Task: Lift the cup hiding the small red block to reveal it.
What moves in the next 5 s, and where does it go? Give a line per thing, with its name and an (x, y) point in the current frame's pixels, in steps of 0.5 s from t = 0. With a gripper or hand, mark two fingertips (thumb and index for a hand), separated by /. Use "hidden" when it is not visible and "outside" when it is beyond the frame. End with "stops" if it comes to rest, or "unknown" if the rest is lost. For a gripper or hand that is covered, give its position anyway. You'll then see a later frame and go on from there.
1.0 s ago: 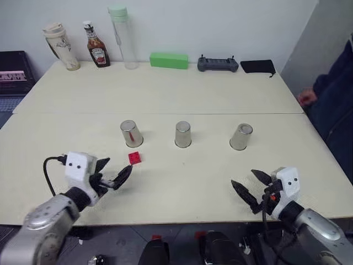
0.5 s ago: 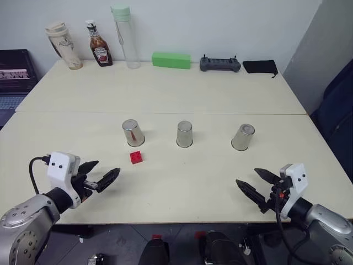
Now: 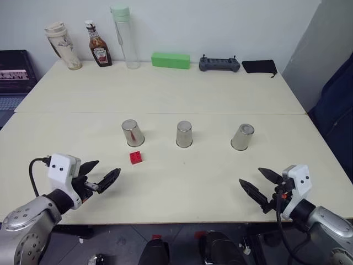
steel cup: (133, 133) (133, 133) (133, 133) (132, 140) (138, 132) (165, 135) (191, 137) stops
steel cup: (184, 134) (184, 134) (184, 134) (184, 134) (179, 134) (156, 136) (132, 137) stops
left gripper: (121, 168)/(99, 161) (123, 169)/(102, 161) (124, 169)/(103, 161) (125, 169)/(104, 161) (125, 169)/(105, 161) (125, 169)/(104, 161) (125, 168)/(104, 161) (132, 173)/(115, 158) (137, 175)/(121, 158) (140, 177)/(124, 159) (144, 178)/(128, 160)
right gripper: (239, 179)/(258, 168) (239, 178)/(258, 167) (238, 177)/(257, 167) (238, 177)/(257, 167) (238, 177)/(257, 167) (237, 177)/(256, 166) (236, 176)/(255, 166) (222, 179)/(239, 162) (205, 162)/(220, 147) (192, 148)/(205, 136) (182, 135)/(195, 125)
hand on the left: outside outside (142, 138)/(124, 139) (142, 145)/(124, 147) (148, 138)/(130, 140) (174, 141)/(156, 143) (200, 145)/(181, 145) (211, 126)/(189, 115) outside outside outside
hand on the right: outside outside (337, 118)/(328, 125) (338, 123)/(328, 126) (319, 124)/(309, 125) (221, 125)/(211, 129) (122, 126)/(114, 134) (231, 24)/(226, 47) outside outside outside

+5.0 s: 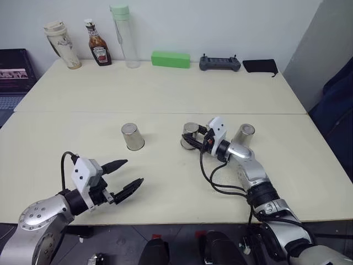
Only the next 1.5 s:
steel cup: (190, 136) (197, 136) (204, 136) (207, 136)
right gripper: (182, 135)/(195, 125) (196, 152)/(209, 140) (210, 168)/(224, 155) (214, 184)/(227, 166)

